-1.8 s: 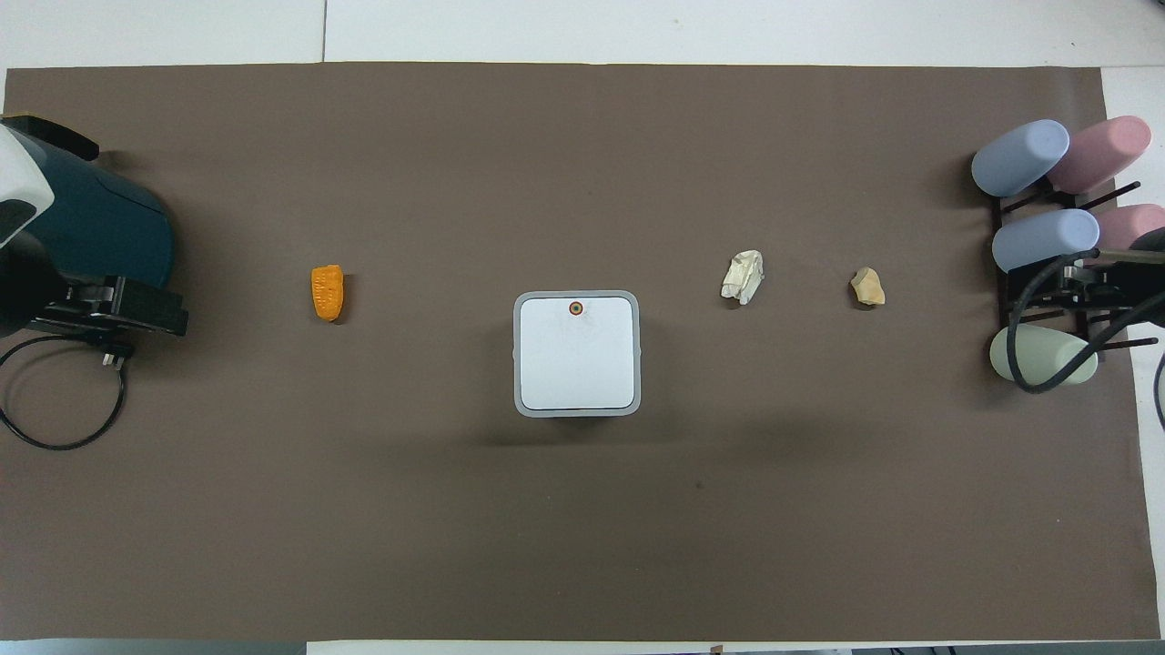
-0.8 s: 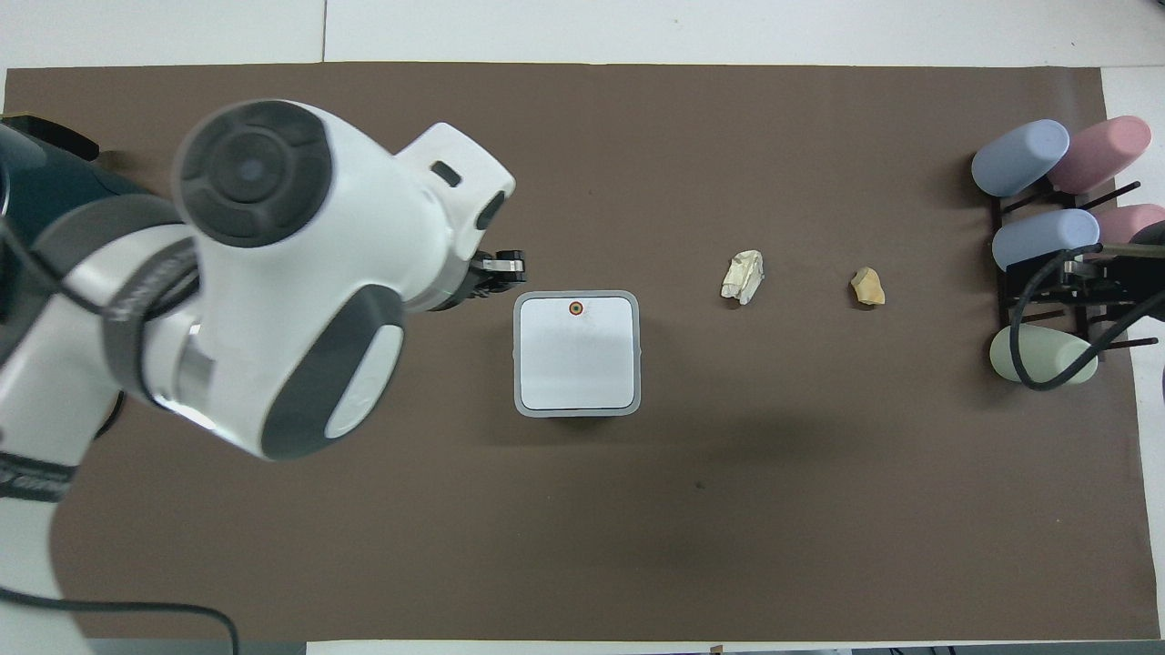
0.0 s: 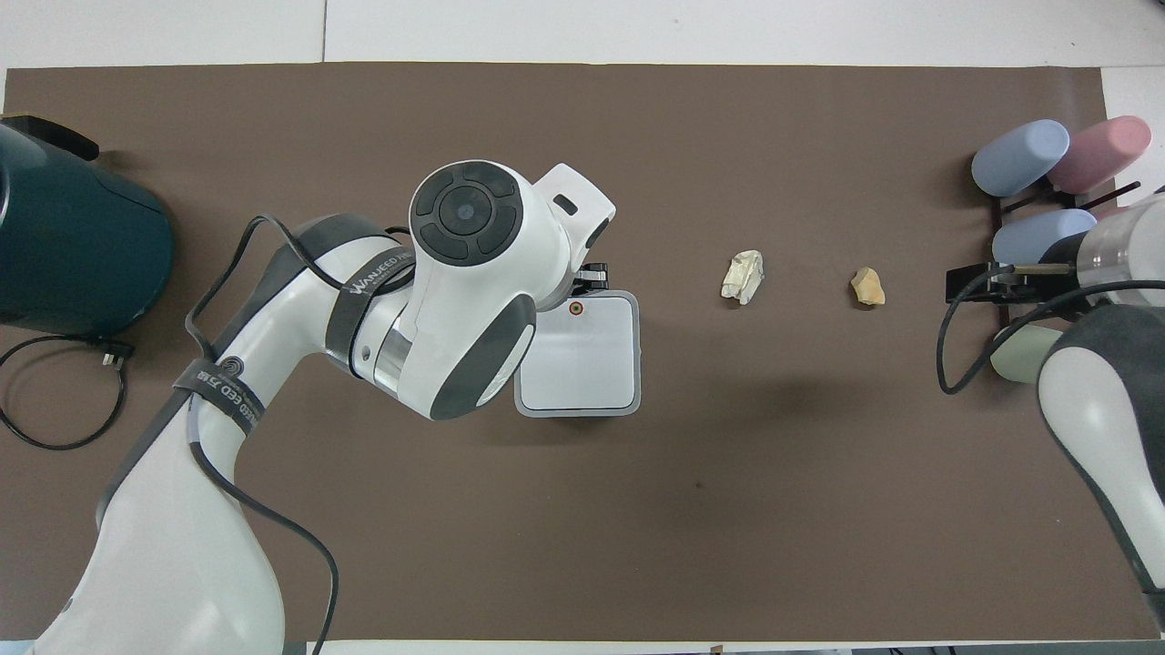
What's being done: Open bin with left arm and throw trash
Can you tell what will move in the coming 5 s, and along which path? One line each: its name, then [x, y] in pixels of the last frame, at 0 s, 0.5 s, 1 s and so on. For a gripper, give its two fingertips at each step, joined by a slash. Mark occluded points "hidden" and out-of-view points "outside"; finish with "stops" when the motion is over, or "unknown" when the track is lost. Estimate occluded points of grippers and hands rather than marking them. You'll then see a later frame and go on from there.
white bin lid: [577, 353] [577, 353] [577, 353] [577, 377] [577, 397] stops
orange scrap: hidden hidden [328, 291] hidden hidden [328, 291] [328, 291] [327, 291] [323, 291] [334, 265] [424, 245]
small tan scrap: [868, 286] [868, 286] [868, 286] [867, 285] [867, 281] [852, 284] [777, 296] [665, 310] [586, 343] [599, 363] [604, 360]
robot's left gripper: [558, 288]/[558, 288] [573, 306]/[573, 306] [576, 307]/[575, 307] [559, 311]/[559, 311] [380, 273]/[379, 273] [334, 267]/[281, 266] [347, 274]/[284, 271] [352, 278]/[293, 271] [337, 276]/[314, 273] [319, 244]/[294, 242] [455, 213]/[426, 218]
robot's right gripper: [1037, 297]/[951, 293] [958, 286]/[888, 297] [925, 291]/[862, 309] [906, 282]/[857, 297] [889, 280]/[859, 289] [866, 284]/[862, 285] [775, 304]/[771, 303] [662, 314]/[658, 313] [585, 347]/[577, 346] [622, 347]/[557, 334] [736, 276]/[666, 270]

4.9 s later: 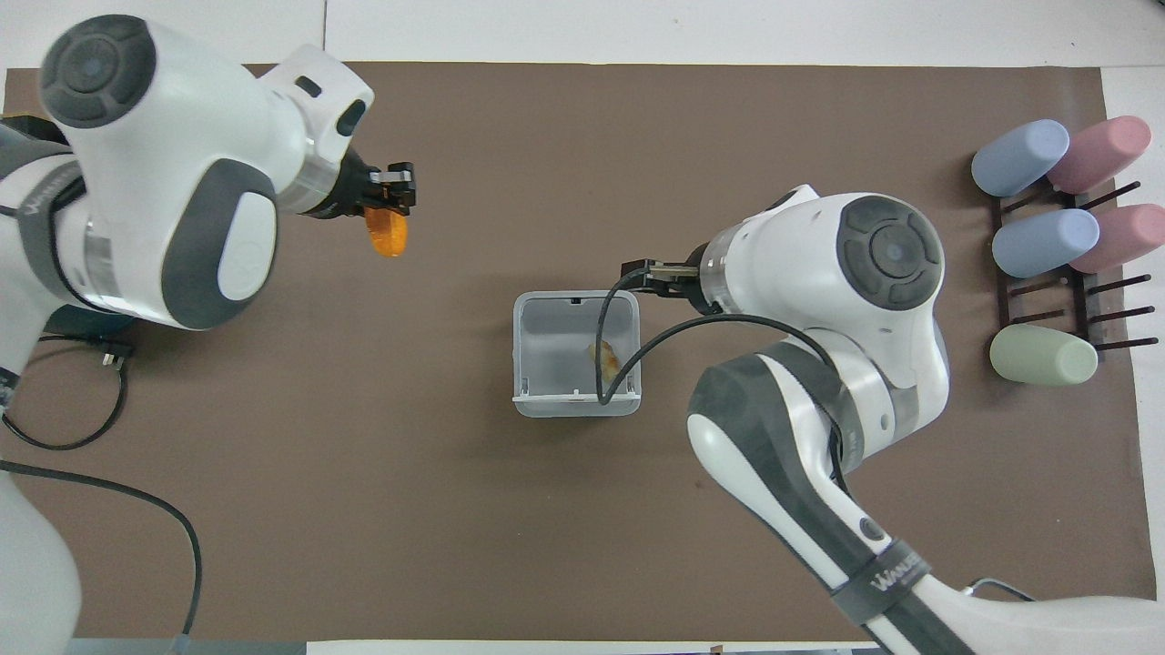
orange scrap: [384, 226] [553, 308] [568, 329] stops
crumpled white paper: hidden [743, 277] [743, 280] [744, 286] [721, 300] [639, 323] [588, 358] [594, 384] stops
robot's left gripper: [397, 201]/[369, 206] [565, 281]/[538, 283] [576, 318]/[545, 319] [584, 312]/[513, 315] [371, 190]/[292, 215] [182, 246]/[95, 249] [160, 292]/[63, 288] [149, 291]/[50, 288] [149, 291]/[50, 287] [155, 289]/[56, 284] [163, 288]/[65, 283]
robot's right gripper: [708, 292]/[636, 284] [765, 269]/[700, 266] [776, 266]/[716, 276] [754, 274]/[740, 276] [747, 281]/[744, 281] [650, 308]/[647, 308] [586, 333]/[583, 332] [607, 345]/[556, 327] [714, 296]/[641, 282] [724, 289]/[652, 277] [743, 264]/[668, 254]

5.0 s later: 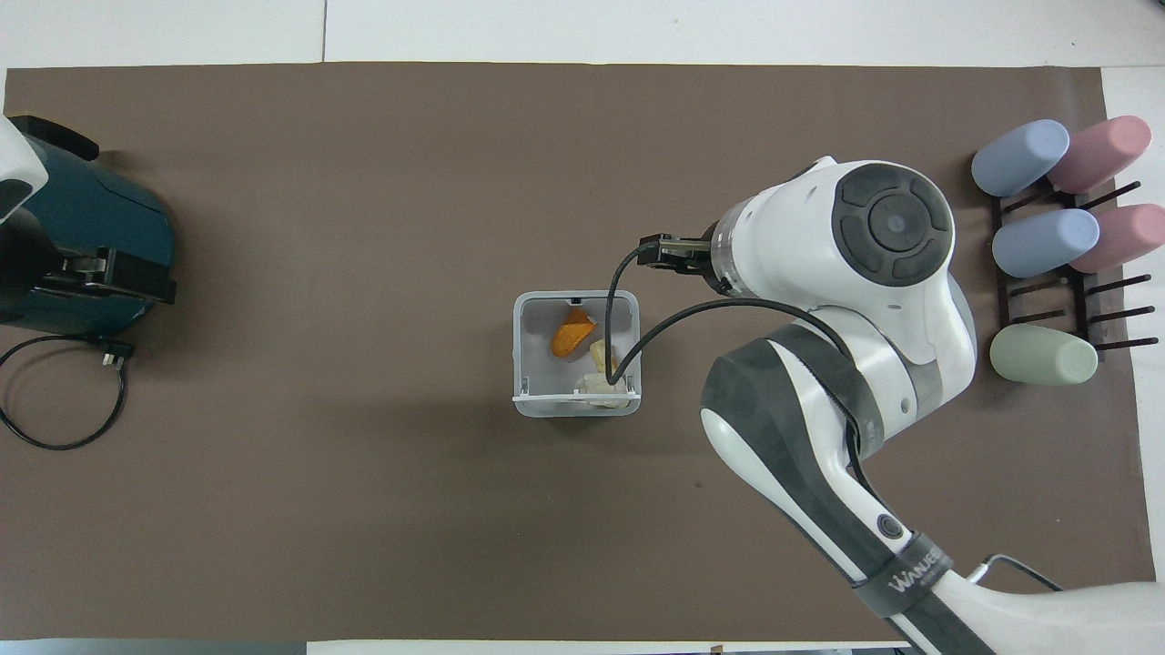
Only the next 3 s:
robot's right gripper: [737, 268]/[662, 258] [884, 225]/[805, 218] [1053, 246]/[959, 243] outside/[1065, 301] outside/[1076, 306] outside/[1058, 287] [1159, 313]/[1052, 301]

